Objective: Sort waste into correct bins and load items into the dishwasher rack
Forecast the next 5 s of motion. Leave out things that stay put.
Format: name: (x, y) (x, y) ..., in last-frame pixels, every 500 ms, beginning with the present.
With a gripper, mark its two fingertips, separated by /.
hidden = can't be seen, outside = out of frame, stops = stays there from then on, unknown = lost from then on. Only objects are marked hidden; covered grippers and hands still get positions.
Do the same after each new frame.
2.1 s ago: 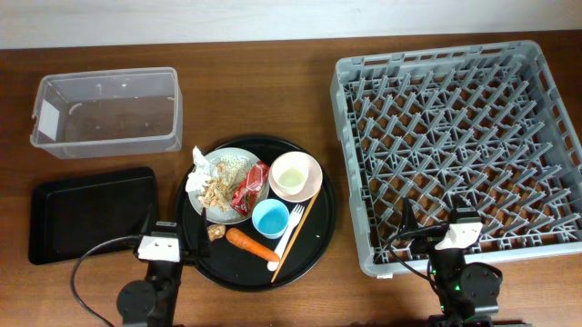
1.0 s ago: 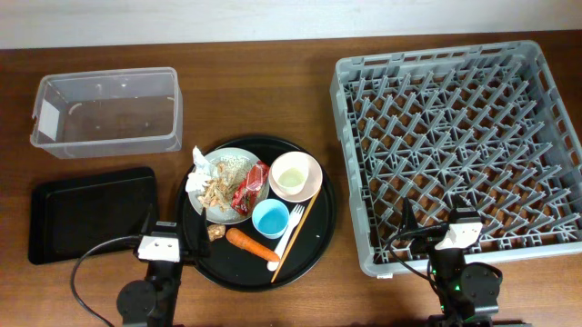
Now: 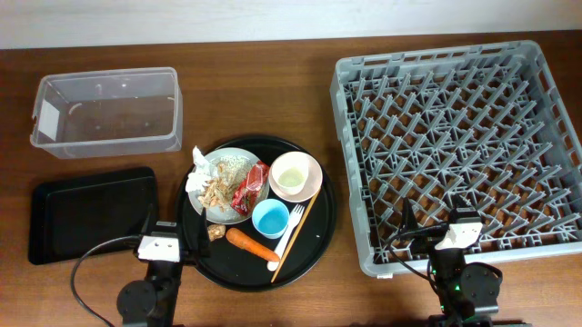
crumpled white napkin: (199, 172) (199, 172) (199, 172) (199, 172) (199, 172) (199, 172) (199, 172) hidden hidden hidden (187, 107)
robot's left gripper: (152, 205)/(202, 209) (152, 205)/(202, 209) (152, 205)/(202, 209) (146, 206)/(196, 205) (145, 203)/(195, 197) (152, 179)/(199, 172) (182, 186)/(206, 180) (206, 189)/(223, 187) (206, 188)/(211, 187) (207, 186)/(207, 186) (169, 123)/(169, 123)

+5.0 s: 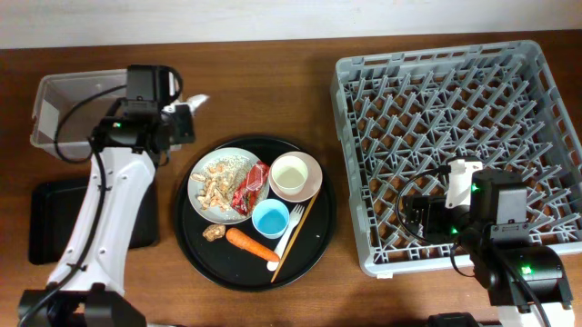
crumpled white napkin: (187, 107) hidden hidden (139, 127) (139, 127) (139, 127) hidden hidden (137, 126) stops
red wrapper: (250, 187) (250, 187) (250, 187) (250, 187) (251, 183) (252, 174) (183, 101) (164, 123) hidden (164, 123) (164, 123)
robot's left gripper: (169, 123)/(169, 123) (128, 129)/(166, 119) (213, 180)/(240, 177) (222, 206)/(245, 204) (238, 209)/(250, 208) (239, 203)/(239, 203) (161, 124)/(161, 124) (131, 119)/(157, 111) (263, 150)/(279, 152) (280, 172)/(285, 173) (263, 160)/(280, 163)

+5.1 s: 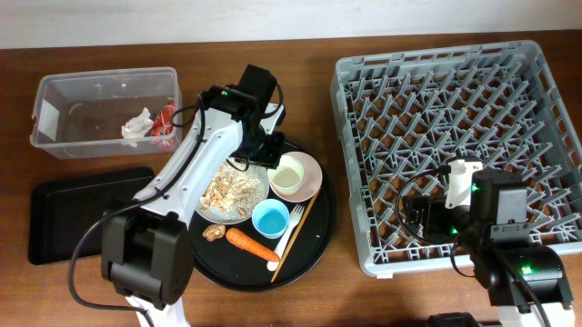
white cup: (286, 174) (289, 170) (306, 139) (322, 124) (335, 132) (335, 136) (334, 138) (343, 135) (405, 129) (512, 155) (537, 191)
robot's left gripper: (261, 161)/(279, 164) (275, 162)/(275, 162) (289, 109)/(289, 109) (300, 118)/(300, 118) (313, 129)/(313, 129) (313, 130)/(313, 130) (313, 131)/(313, 131) (284, 137)/(297, 138) (212, 137)/(231, 134) (204, 137)/(223, 134) (203, 137)/(223, 134)
robot's right gripper: (404, 200)/(452, 199) (404, 200)/(452, 198) (353, 166)/(381, 146) (343, 174)/(348, 134) (342, 156)/(355, 114) (344, 165)/(349, 123) (345, 157)/(348, 129) (344, 152)/(350, 132) (402, 138)/(417, 139) (535, 155)/(562, 170) (534, 182)/(565, 200)

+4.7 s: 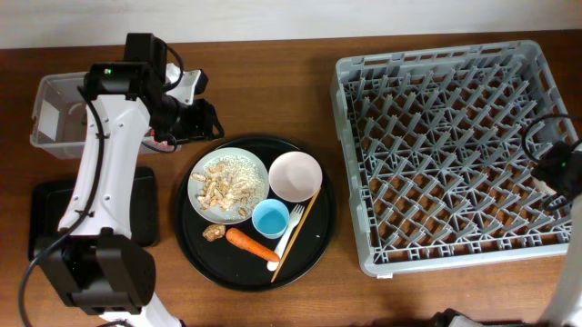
white cup: (548, 180) (530, 198) (531, 198) (531, 198) (531, 198) (531, 198) (531, 198) hidden hidden hidden (531, 198)
blue cup: (270, 219) (270, 219) (270, 219) (270, 219) (268, 220) (279, 201) (308, 150) (328, 136) (335, 142) (334, 145) (444, 110)
robot's left gripper: (204, 137)/(223, 134) (204, 137)/(226, 134) (225, 167)/(250, 166) (240, 213)/(262, 215) (251, 219)/(253, 220) (246, 214)/(246, 214) (292, 127)/(292, 127) (304, 131)/(304, 131) (313, 136)/(313, 136) (297, 138)/(308, 145) (200, 164)/(229, 163)
robot's right gripper: (550, 170)/(576, 186) (520, 176)/(566, 204) (461, 151)/(500, 173) (431, 162)/(473, 174) (432, 163)/(474, 175) (431, 163)/(474, 175) (372, 157)/(392, 138) (351, 160)/(349, 120) (348, 152)/(346, 125) (348, 151)/(350, 134) (454, 111)/(477, 113)

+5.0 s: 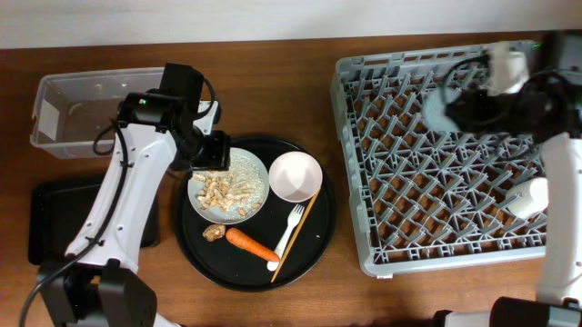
blue cup: (444, 110) (527, 130) (521, 147) (520, 151) hidden hidden hidden (520, 151) stops
pink bowl: (296, 176) (296, 176) (296, 176) (296, 176) (296, 176) (297, 178) (294, 176) (312, 155) (312, 155) (316, 155) (380, 125)
robot's left gripper: (200, 164)/(229, 163) (191, 163)/(221, 162) (191, 163)/(221, 162) (198, 159)/(232, 157) (248, 155)/(277, 157) (272, 174)/(275, 174) (261, 163)/(261, 163) (286, 151)/(286, 151) (287, 151)/(287, 151) (288, 151)/(288, 151) (230, 152)/(256, 151)
robot's right gripper: (454, 111)/(477, 113) (527, 123)/(550, 134) (513, 126)/(558, 150) (488, 108)/(530, 129) (373, 134)/(416, 130) (370, 138)/(414, 132) (376, 140)/(421, 133) (343, 148)/(374, 142) (331, 151)/(356, 147) (346, 151)/(346, 151) (412, 117)/(412, 116)

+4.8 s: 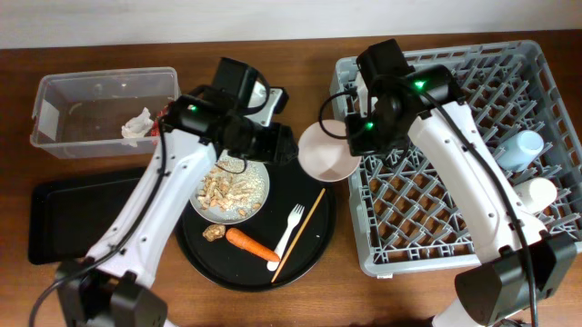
pink bowl: (328, 151) (439, 96) (500, 67) (466, 89) (453, 95) stops
robot's left gripper: (274, 149)/(297, 151) (190, 149)/(216, 143) (187, 149)/(213, 143) (187, 149)/(213, 143) (186, 150)/(215, 143) (193, 153)/(223, 148) (266, 180)/(291, 181) (265, 182)/(290, 180) (271, 185)/(296, 184) (269, 187)/(294, 187) (266, 190)/(290, 190)
robot's right gripper: (360, 146)/(361, 146) (480, 57)/(480, 57) (506, 78)/(506, 78) (449, 97)/(470, 91) (436, 104)/(478, 97) (416, 140)/(467, 143) (415, 160)/(465, 165) stops

